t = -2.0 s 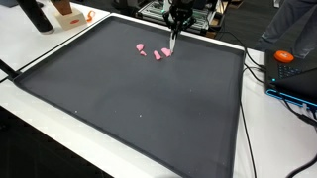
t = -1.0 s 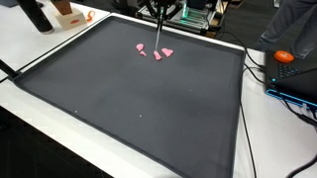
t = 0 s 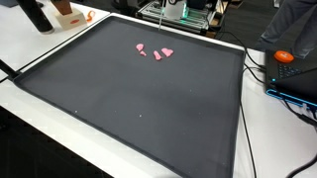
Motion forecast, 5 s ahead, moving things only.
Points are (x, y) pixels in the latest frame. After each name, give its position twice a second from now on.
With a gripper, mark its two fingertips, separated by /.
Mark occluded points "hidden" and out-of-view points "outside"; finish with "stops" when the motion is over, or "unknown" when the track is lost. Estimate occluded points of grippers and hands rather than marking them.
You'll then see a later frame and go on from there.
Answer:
white dough scraper: (161, 17) (162, 12) (162, 12) (161, 24) (160, 37) (159, 44) (158, 49) stops
gripper: (162, 6)/(163, 6) (163, 1)/(164, 1) (162, 3)/(163, 3) (162, 22)/(163, 22) (159, 34)/(160, 34) (158, 41)/(159, 41) (158, 45)/(159, 45) (156, 46)/(157, 47) (155, 46)/(156, 46) (155, 45)/(156, 45) (159, 46)/(159, 46)

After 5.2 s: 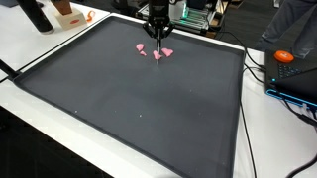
white dough scraper: (158, 50) (158, 53) (159, 56) (155, 56) (154, 51) (154, 46) (156, 39) (158, 32) (153, 25) (145, 23) (135, 25)
gripper: (159, 47)/(160, 47) (159, 50)/(160, 50) (159, 54)/(160, 54) (155, 53)/(156, 53) (154, 49)/(155, 49) (153, 43)/(153, 43) (155, 37)/(156, 37) (158, 25)/(159, 25) (155, 15)/(156, 15) (142, 19)/(143, 19) (130, 23)/(131, 23)

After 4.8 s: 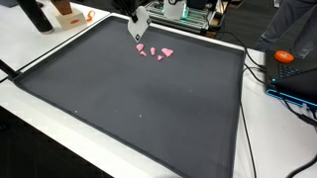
white dough scraper: (139, 24) (132, 27) (129, 30) (128, 31) (130, 33) (132, 34) (136, 36) (142, 37) (151, 39) (159, 43) (168, 46)
gripper: (134, 21)/(135, 21) (126, 25)/(126, 25) (123, 27)/(123, 28) (122, 28)/(122, 29) (121, 30)/(121, 30) (125, 32)/(126, 32) (131, 34)/(131, 35) (138, 35)/(138, 36) (148, 36)/(148, 37) (159, 41)/(159, 41) (168, 44)/(169, 44)

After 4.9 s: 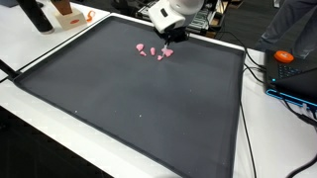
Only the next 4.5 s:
white dough scraper: (166, 45) (174, 46) (177, 46) (177, 46) (175, 49) (169, 49) (163, 46) (157, 38) (156, 26) (157, 12)
gripper: (166, 43)/(167, 44) (174, 44)/(175, 44) (179, 44)/(179, 44) (178, 44)/(179, 44) (177, 47)/(178, 47) (169, 47)/(170, 47) (162, 44)/(163, 44) (156, 36)/(157, 36) (155, 18)/(156, 18) (156, 1)/(157, 1)

